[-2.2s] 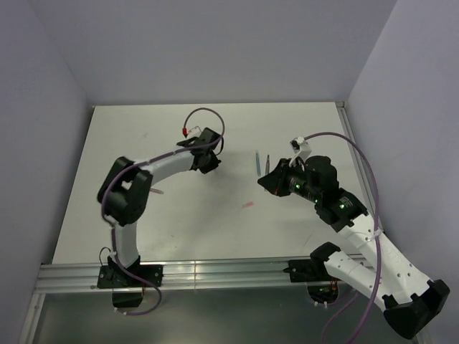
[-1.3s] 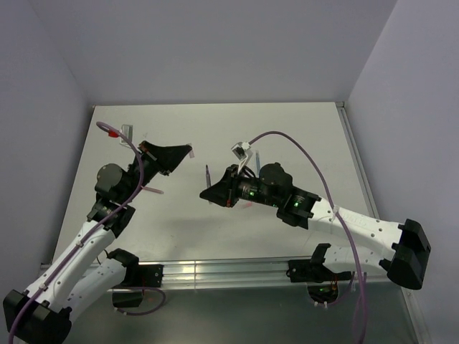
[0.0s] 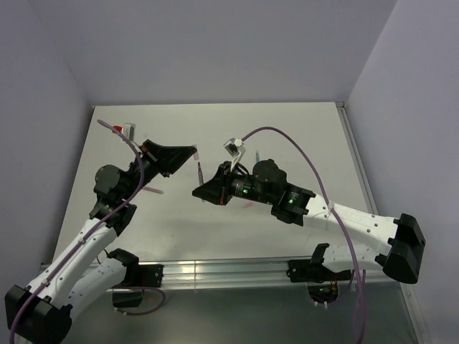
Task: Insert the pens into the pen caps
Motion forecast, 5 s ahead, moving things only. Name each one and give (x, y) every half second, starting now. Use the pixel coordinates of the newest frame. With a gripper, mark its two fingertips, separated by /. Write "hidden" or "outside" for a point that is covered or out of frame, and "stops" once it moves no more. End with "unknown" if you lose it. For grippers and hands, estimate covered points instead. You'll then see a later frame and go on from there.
purple pen: (201, 182) (201, 182) (202, 182) (204, 182) (209, 183) (214, 181) (222, 177) (230, 173) (235, 172) (236, 174) (243, 154)
translucent purple pen cap: (196, 153) (198, 154) (200, 156) (202, 158) (206, 161) (211, 160) (219, 159) (229, 157) (232, 156) (230, 158) (241, 137)
robot's left gripper: (194, 147)/(194, 147) (197, 149)/(197, 149) (198, 151)/(198, 151) (199, 153)/(199, 153) (206, 156)/(206, 156) (210, 155)/(210, 155) (218, 155)/(218, 155) (229, 153)/(229, 153) (234, 155)/(234, 155) (229, 155)/(230, 155) (225, 157)/(235, 161)
robot's right gripper: (193, 192)/(194, 191) (193, 192)/(194, 191) (194, 193)/(195, 192) (196, 191)/(197, 190) (202, 192)/(203, 191) (207, 190)/(208, 190) (216, 184)/(217, 183) (224, 181)/(225, 180) (229, 182)/(230, 181) (229, 183)/(230, 182) (235, 164)/(236, 163)

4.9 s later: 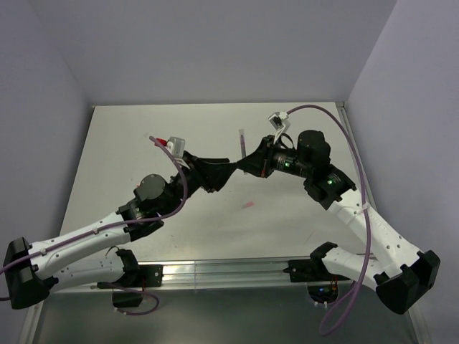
purple pen: (243, 153) (238, 163) (235, 164) (234, 166) (234, 166) (234, 166) (236, 166) (237, 164) (240, 161) stops
translucent purple pen cap: (242, 136) (235, 145) (231, 147) (230, 148) hidden hidden hidden hidden hidden hidden hidden
robot's left gripper: (227, 159)/(236, 162) (217, 137)/(227, 142) (230, 143)/(239, 149) (232, 141)/(238, 145) (237, 144)/(238, 144) (238, 146)/(239, 147) (238, 144)/(239, 145) (238, 143)/(239, 144) (240, 140)/(241, 141) stops
robot's right gripper: (235, 164)/(237, 163) (231, 173)/(232, 172) (227, 175)/(228, 174) (226, 178)/(227, 177) (226, 177)/(227, 176) (229, 177)/(230, 176) (230, 175)/(231, 174) (232, 173)/(233, 172) (235, 170)/(236, 169) stops

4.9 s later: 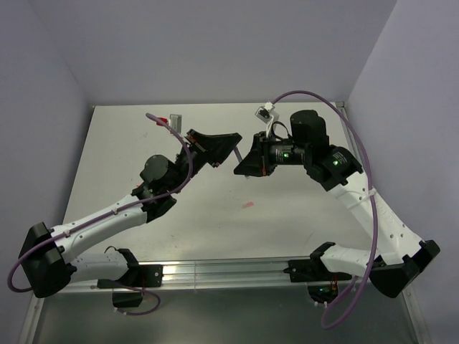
purple pen: (240, 159) (239, 166) (232, 170) (236, 156) (238, 155) (240, 162) (243, 167) (240, 168) (240, 169) (243, 169) (239, 170)
robot's left gripper: (240, 137)/(241, 138) (239, 142)/(240, 142) (235, 149)/(236, 149) (235, 138)/(237, 137) (237, 143)/(239, 143) (236, 150)/(238, 150) (237, 151)/(241, 150) (232, 152)/(241, 151) (175, 155)/(181, 150) (137, 188)/(141, 179) (140, 193)/(144, 185)
robot's right gripper: (234, 168)/(236, 167) (233, 159)/(236, 158) (236, 154)/(241, 151) (238, 161)/(245, 159) (264, 154)/(274, 154) (273, 155)/(283, 156) (273, 158)/(283, 159) (273, 158)/(283, 159) (269, 163)/(279, 163) (263, 166)/(273, 166) (262, 168)/(272, 168)

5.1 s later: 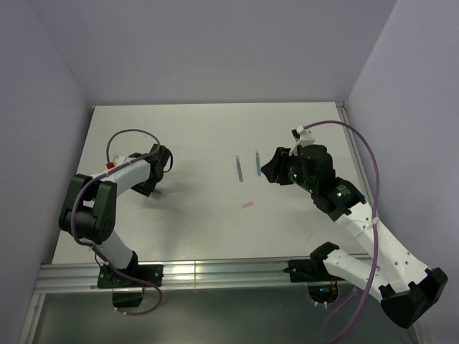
red-tipped pink pen: (149, 189) (149, 189) (179, 168) (216, 147) (228, 150) (240, 154) (244, 153) (246, 155) (263, 155) (284, 160) (287, 162)
robot's left gripper: (141, 193)/(145, 185) (144, 191)/(146, 187) (167, 168)/(167, 168) (219, 144)/(219, 144) (231, 147)/(231, 147) (240, 151)/(240, 151) (244, 149)/(244, 149) (240, 151)/(245, 151) (219, 148)/(228, 149) (231, 192)/(240, 197) (243, 197)/(251, 199)
robot's right gripper: (262, 168)/(272, 168) (263, 170)/(273, 169) (254, 174)/(263, 173) (238, 170)/(245, 168) (233, 164)/(240, 163) (233, 163)/(238, 162) (234, 162)/(235, 162) (236, 163)/(237, 163) (252, 162)/(253, 162) (275, 167)/(277, 167) (276, 168)/(277, 168)

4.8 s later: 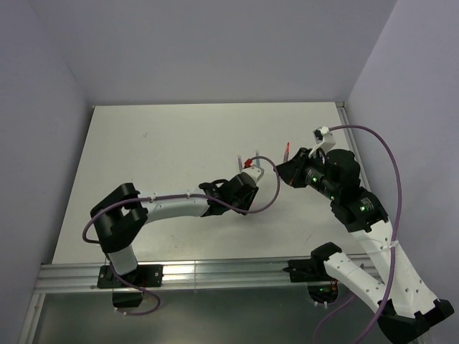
red-tipped pink pen: (285, 162) (289, 161) (293, 162) (294, 164) (294, 165) (293, 165) (293, 166) (294, 167) stops
robot's left gripper: (241, 200)/(248, 204) (244, 205)/(255, 199) (239, 204)/(245, 196) (239, 206)/(246, 197) (242, 210)/(249, 201) (245, 209)/(252, 200) (243, 206)/(248, 199) (243, 204)/(246, 199) (238, 200)/(241, 196) (236, 199)/(240, 192) (238, 202)/(243, 195)
robot's right gripper: (275, 168)/(277, 168) (279, 166)/(281, 166) (282, 168)/(284, 168) (283, 169)/(284, 169) (283, 169)/(284, 169) (282, 170)/(284, 170) (282, 171)/(284, 171) (282, 172)/(284, 172) stops

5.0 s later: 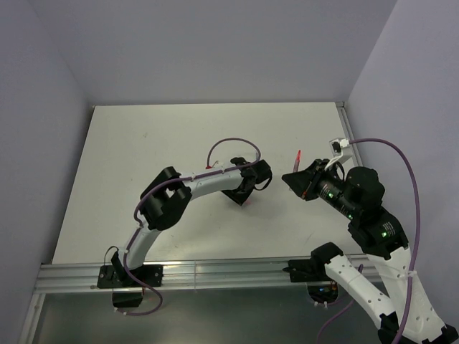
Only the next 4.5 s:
red-tipped pink pen: (295, 170) (298, 171) (299, 173) (300, 174) (286, 168) (263, 170) (239, 174) (217, 178) (213, 176) (210, 175)
translucent pink pen cap: (245, 203) (247, 203) (247, 203) (246, 204) (225, 171) (215, 157) (210, 151) (206, 147) stops
robot's left gripper: (238, 202)/(243, 195) (239, 202)/(243, 196) (240, 202)/(244, 197) (242, 201)/(242, 201) (218, 181)/(218, 181) (211, 136)/(212, 136) (209, 143)/(209, 143) (205, 144)/(206, 144) stops
robot's right gripper: (283, 175)/(285, 175) (286, 176)/(287, 176) (287, 177)/(288, 177) (287, 178)/(289, 178) (277, 176)/(278, 175) (248, 169)/(249, 169) (219, 181)/(220, 180) (208, 187)/(209, 186) (203, 187)/(204, 186) (200, 184)/(202, 183)

